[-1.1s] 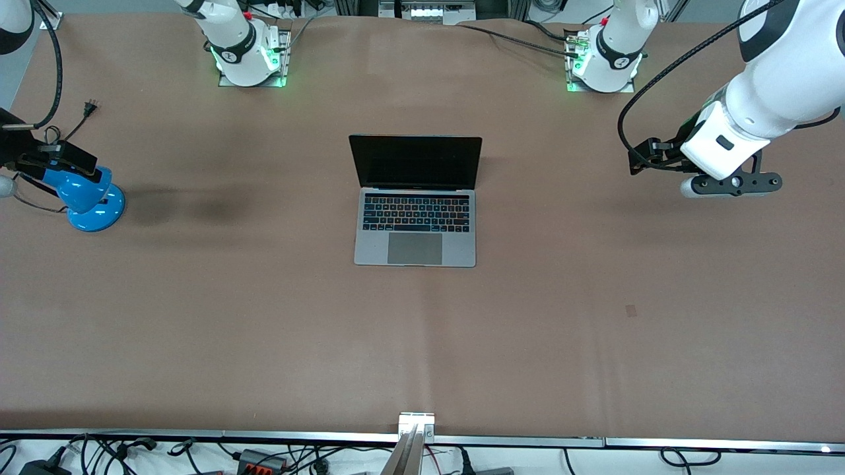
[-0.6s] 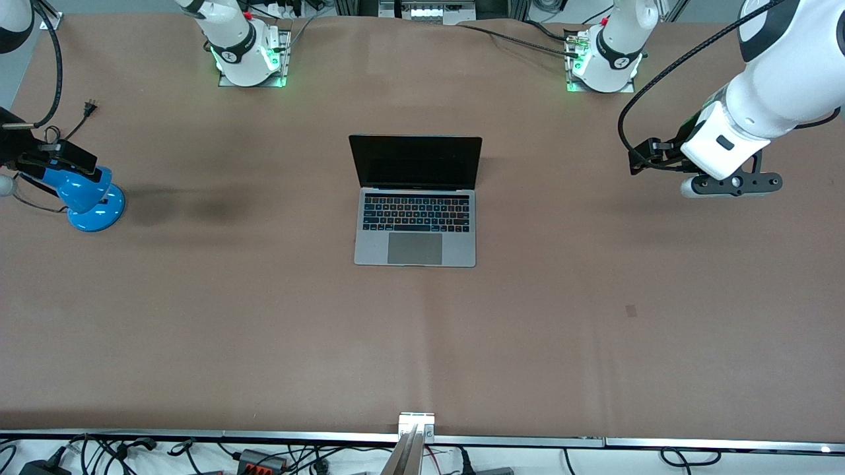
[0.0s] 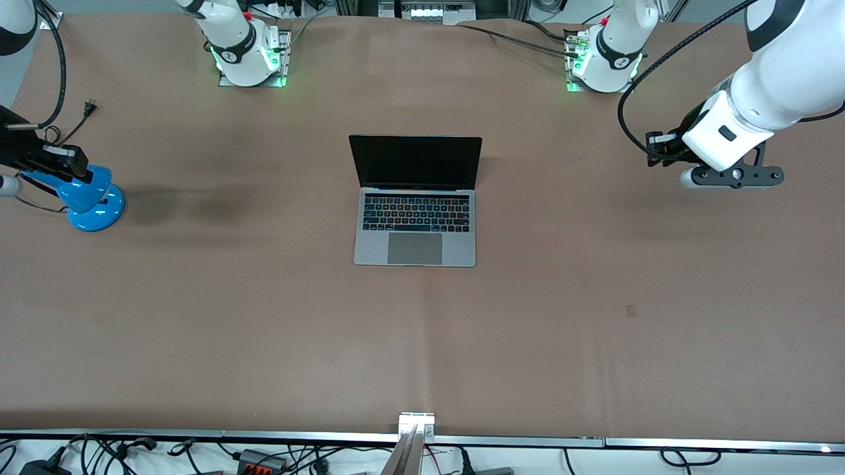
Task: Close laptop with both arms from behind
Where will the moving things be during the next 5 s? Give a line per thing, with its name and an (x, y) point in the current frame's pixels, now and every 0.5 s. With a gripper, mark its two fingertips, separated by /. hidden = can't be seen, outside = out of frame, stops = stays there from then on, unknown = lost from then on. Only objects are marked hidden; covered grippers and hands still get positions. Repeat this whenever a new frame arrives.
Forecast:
silver laptop: (416, 201) (416, 201) (416, 201) (416, 201) (416, 201) (416, 202) (416, 211) (416, 225) stops
robot's left gripper: (648, 162)/(663, 162) (659, 157)/(659, 157) (604, 137)/(605, 137) (535, 108)/(536, 108) (485, 113)/(485, 113) (465, 139)/(466, 139) (460, 155)/(460, 155) (466, 189)/(467, 189) (464, 215)/(465, 215) (462, 231)/(462, 231) (459, 241)/(459, 241)
robot's right gripper: (72, 178)/(90, 179) (96, 172)/(97, 172) (188, 168)/(188, 168) (278, 149)/(278, 149) (336, 128)/(337, 128) (358, 133)/(359, 133) (362, 149)/(363, 149) (364, 173)/(364, 173) (367, 205)/(368, 205) (374, 230)/(374, 230) (375, 235)/(375, 235)

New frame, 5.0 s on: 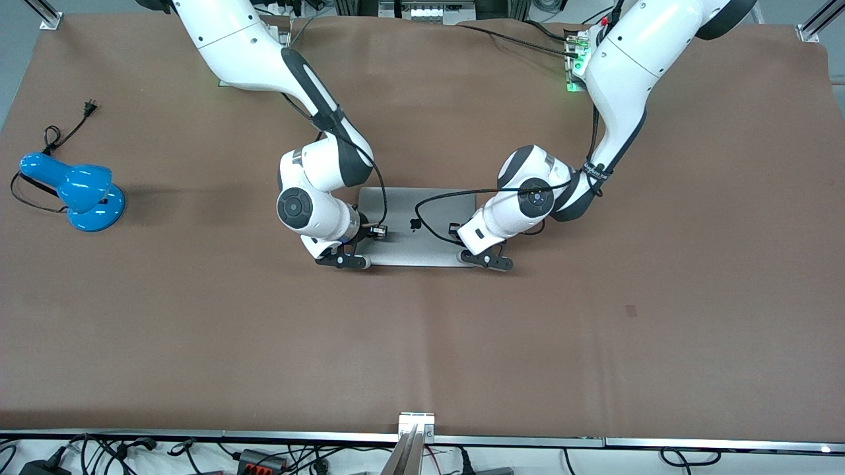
robot's left gripper: (459, 242)/(459, 242) (473, 231)/(474, 231) (558, 198)/(558, 198) (638, 165)/(638, 165) (638, 182)/(644, 182) (648, 178)/(680, 176) (651, 167)/(700, 162) (653, 166)/(702, 162) stops
robot's right gripper: (375, 235)/(375, 235) (373, 239)/(373, 239) (324, 248)/(325, 248) (243, 244)/(243, 244) (172, 248)/(204, 249) (114, 245)/(162, 251) (48, 235)/(98, 241) (37, 232)/(91, 235) (50, 196)/(102, 198) (60, 171)/(111, 172) (59, 167)/(110, 168)

